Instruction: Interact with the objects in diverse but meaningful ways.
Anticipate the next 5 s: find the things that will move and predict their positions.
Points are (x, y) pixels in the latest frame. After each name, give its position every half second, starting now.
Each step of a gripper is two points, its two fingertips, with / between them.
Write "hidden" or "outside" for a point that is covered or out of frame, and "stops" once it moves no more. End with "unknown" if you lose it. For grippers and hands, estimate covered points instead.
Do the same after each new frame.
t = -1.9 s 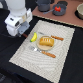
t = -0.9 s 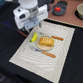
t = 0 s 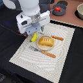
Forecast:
yellow toy banana: (34, 37) (34, 37) (34, 37) (34, 37) (34, 38) (33, 38) (28, 40) (20, 43) (20, 41) (25, 39) (31, 43)
brown toy sausage: (23, 34) (23, 34) hidden hidden hidden hidden hidden hidden hidden (20, 35) hidden
gripper: (31, 34)/(42, 29) (30, 35)/(40, 31) (29, 36)/(39, 32) (29, 37)/(39, 33) (30, 36)/(37, 33) (32, 36)/(34, 35) (28, 37)/(30, 36) (21, 40)/(23, 40) (20, 39)/(23, 38) (25, 35)/(28, 34) (30, 40)/(33, 39)

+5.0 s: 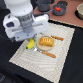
yellow toy banana: (31, 43) (35, 52) (38, 58) (39, 60) stops
gripper: (30, 40)/(33, 39) (35, 47)/(38, 46) (38, 54)/(41, 53) (38, 56)/(41, 55) (33, 56)/(44, 54) (29, 48)/(43, 46) (22, 39)/(36, 37) (17, 34)/(30, 31) (15, 32)/(26, 27) (15, 31)/(24, 26) (15, 32)/(22, 26)

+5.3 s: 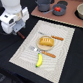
brown toy sausage: (20, 35) (20, 35) (20, 35) (20, 35) (19, 36) (20, 28) (30, 13) (38, 5) hidden hidden hidden
gripper: (16, 32)/(23, 26) (16, 34)/(24, 27) (16, 36)/(23, 29) (16, 36)/(20, 33) (17, 35)/(19, 34) (19, 27)/(20, 25) (29, 13)/(30, 12) (38, 2)/(39, 1) outside outside outside

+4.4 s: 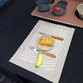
brown toy sausage: hidden hidden hidden hidden hidden hidden hidden hidden (63, 2) (63, 4) (63, 7)
gripper: outside outside outside outside outside outside outside outside (64, 1)/outside (64, 4)/(64, 2) (63, 5)/(63, 4)

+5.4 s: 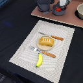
gripper: (64, 5)/(64, 0) outside outside outside (62, 8)/(64, 2) (58, 17)/(60, 10) (54, 26)/(56, 18) (51, 35)/(53, 26) (50, 39)/(52, 29) (49, 41)/(51, 32) (47, 44)/(49, 35)

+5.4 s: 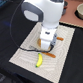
golden toy bread loaf: (47, 42) (47, 42) (47, 42) (46, 36) (44, 30) (44, 23) (43, 19) (36, 25) (30, 32) (29, 34) (29, 34)
gripper: (46, 46)/(48, 36) (48, 45)/(49, 37) (48, 44)/(49, 38) (48, 43)/(49, 37) (47, 35)/(49, 29) (47, 24)/(48, 19) (45, 19)/(45, 14) (39, 25)/(39, 20) (31, 33)/(32, 28) (31, 35)/(32, 30) (32, 36)/(33, 31)

